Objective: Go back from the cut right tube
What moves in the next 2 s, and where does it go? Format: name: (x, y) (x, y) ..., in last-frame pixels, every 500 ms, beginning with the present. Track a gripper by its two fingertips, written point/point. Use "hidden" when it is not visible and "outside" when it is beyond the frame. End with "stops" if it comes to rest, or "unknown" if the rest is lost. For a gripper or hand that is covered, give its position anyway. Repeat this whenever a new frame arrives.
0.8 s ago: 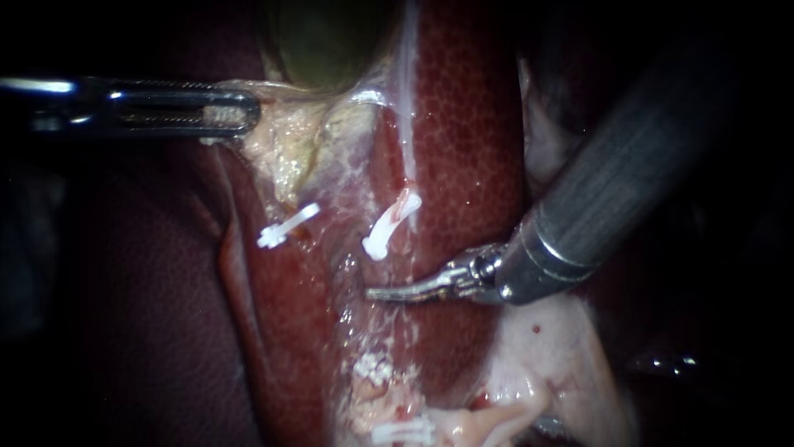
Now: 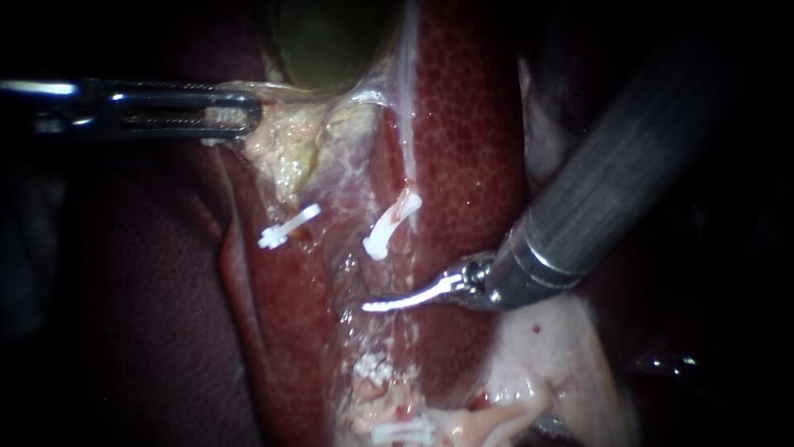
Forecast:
gallbladder with clipped tubes: (325, 94) (325, 95) (325, 96) (330, 102) (337, 111)
left gripper: (261, 109)/(257, 120) (261, 111)/(257, 122) (261, 113)/(257, 124) (283, 129)/(280, 140) (321, 156)/(317, 167)
right gripper: (362, 302)/(362, 307) (387, 295)/(397, 326) (437, 253)/(454, 308) (464, 223)/(479, 284) (473, 216)/(486, 279)

